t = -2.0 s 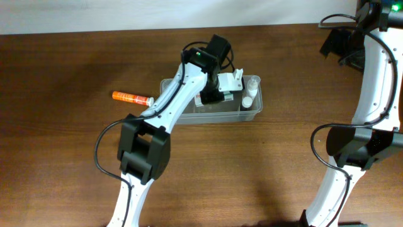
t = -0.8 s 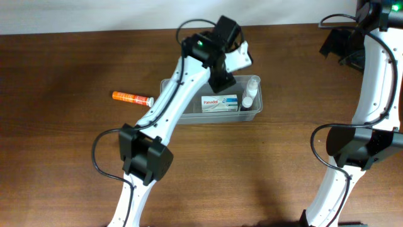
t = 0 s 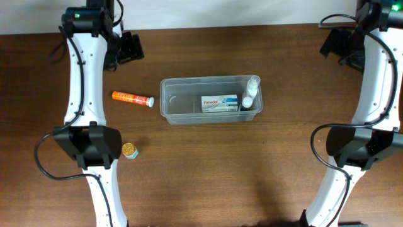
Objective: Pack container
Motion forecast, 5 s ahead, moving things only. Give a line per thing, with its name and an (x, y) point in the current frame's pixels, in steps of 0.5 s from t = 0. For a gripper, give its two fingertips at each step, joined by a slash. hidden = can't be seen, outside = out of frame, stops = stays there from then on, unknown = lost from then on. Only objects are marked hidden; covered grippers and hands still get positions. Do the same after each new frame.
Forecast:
orange tube with white cap: (133, 98) (133, 98) (133, 98) (133, 98) (133, 98) (133, 98) (136, 94) (142, 87) (150, 80) (157, 74) (154, 69)
robot's left gripper: (119, 65)/(142, 57) (114, 91)/(136, 73) (126, 101)/(143, 80) (127, 101)/(143, 81) (129, 109)/(145, 91) (126, 108)/(141, 94) (129, 97)/(141, 90) (136, 87)/(149, 84) (159, 86)/(171, 88) (155, 84)/(161, 84) (150, 81)/(157, 81)

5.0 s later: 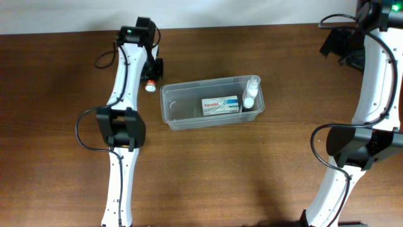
orange tube with white cap: (154, 69) (152, 46) (174, 54) (198, 82) (209, 97) (210, 109) (209, 121) stops
robot's left gripper: (150, 81)/(157, 81) (149, 58)/(156, 59) (170, 64)/(177, 67) (193, 92)/(197, 98) (199, 96)/(201, 102) (206, 100)/(207, 108) (218, 103)/(219, 114) (200, 88)/(206, 102) (138, 52)/(169, 69) (105, 94)/(139, 94) (117, 122)/(148, 119)

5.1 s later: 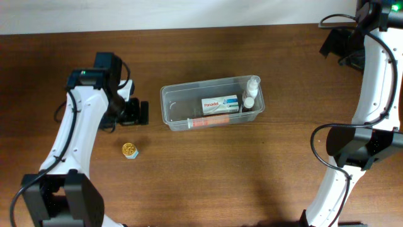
small jar with gold lid: (130, 151) (130, 151) (130, 151) (130, 151) (130, 150) (130, 142) hidden hidden hidden (181, 107) (180, 108)
robot's left gripper: (116, 126)/(146, 123) (113, 145)/(142, 141) (114, 150)/(144, 146) (118, 156)/(144, 153) (125, 153)/(136, 152) (125, 144)/(136, 142) (127, 93)/(139, 91) (163, 85)/(175, 86) (172, 97)/(183, 100) (174, 105)/(185, 108) (173, 104)/(188, 108)

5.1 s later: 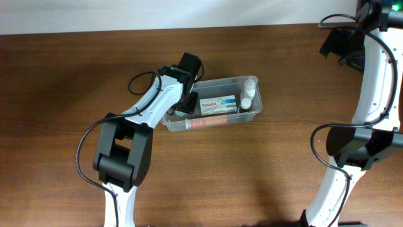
robot's left gripper: (173, 104)/(188, 108) (172, 102)/(188, 107) (161, 80)/(191, 89) (143, 75)/(178, 85) (100, 125)/(142, 123) (96, 151)/(134, 145) (107, 139)/(142, 131) (105, 136)/(136, 128) (110, 137)/(141, 135) (104, 135)/(138, 135) (101, 140)/(135, 139)

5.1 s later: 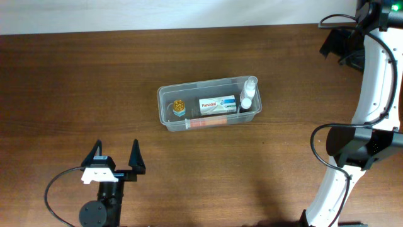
robot's right gripper: (327, 56)/(359, 71) (327, 56)/(359, 71) (327, 56)/(359, 71) (327, 56)/(359, 71) (275, 49)/(311, 57) (254, 36)/(296, 41) (306, 23)/(350, 30) (319, 86)/(359, 90) (302, 123)/(336, 125) (292, 132)/(323, 133) (286, 136)/(318, 137)

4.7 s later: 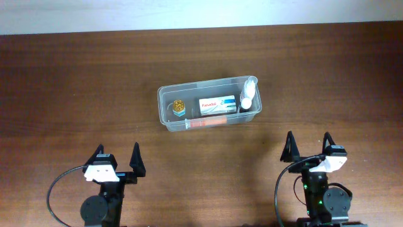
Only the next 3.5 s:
robot's right gripper: (290, 132)/(322, 134) (283, 138)/(316, 136) stops

